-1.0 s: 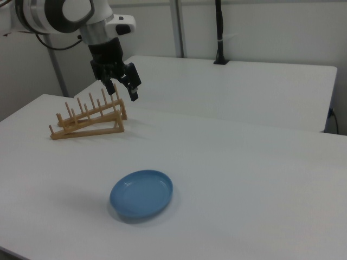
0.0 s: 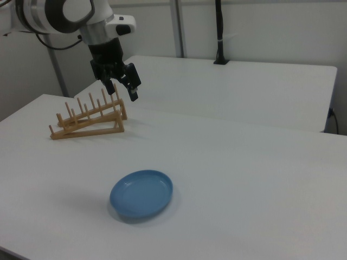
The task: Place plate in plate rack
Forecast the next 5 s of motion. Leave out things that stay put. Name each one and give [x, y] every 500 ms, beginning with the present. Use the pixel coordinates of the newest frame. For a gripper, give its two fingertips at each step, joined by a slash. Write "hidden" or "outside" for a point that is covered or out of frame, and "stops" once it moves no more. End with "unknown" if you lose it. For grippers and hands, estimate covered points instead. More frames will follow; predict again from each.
blue plate: [142, 194] [142, 194] [142, 194] [142, 194] [142, 194] [142, 194] [142, 174] [143, 154] [143, 134] [132, 107] [120, 79]
gripper: [135, 99]/[114, 94] [140, 99]/[115, 96] [146, 108]/[117, 109] [163, 145]/[135, 143] [186, 182]/[159, 178] [186, 203]/[164, 198] [175, 204]/[166, 201] [168, 182]/[166, 182] [166, 132]/[165, 132] [147, 85]/[146, 85] [134, 63]/[133, 62]

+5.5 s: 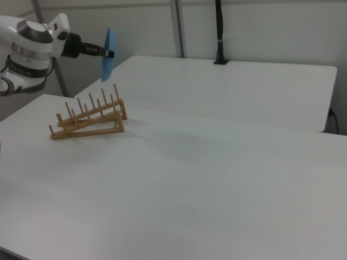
blue plate: [109, 54] [110, 63] [108, 69] [106, 76] [106, 81] [107, 87] [107, 90] stops
gripper: [114, 54]/[113, 54] [111, 62]/[111, 62] [110, 73]/[109, 73] [107, 79]/[107, 78] [106, 83]/[105, 83] [106, 91]/[106, 90] [106, 90]/[100, 86] [99, 83]/[93, 73] [88, 82]/[82, 72] [92, 91]/[82, 82] [112, 94]/[94, 85]

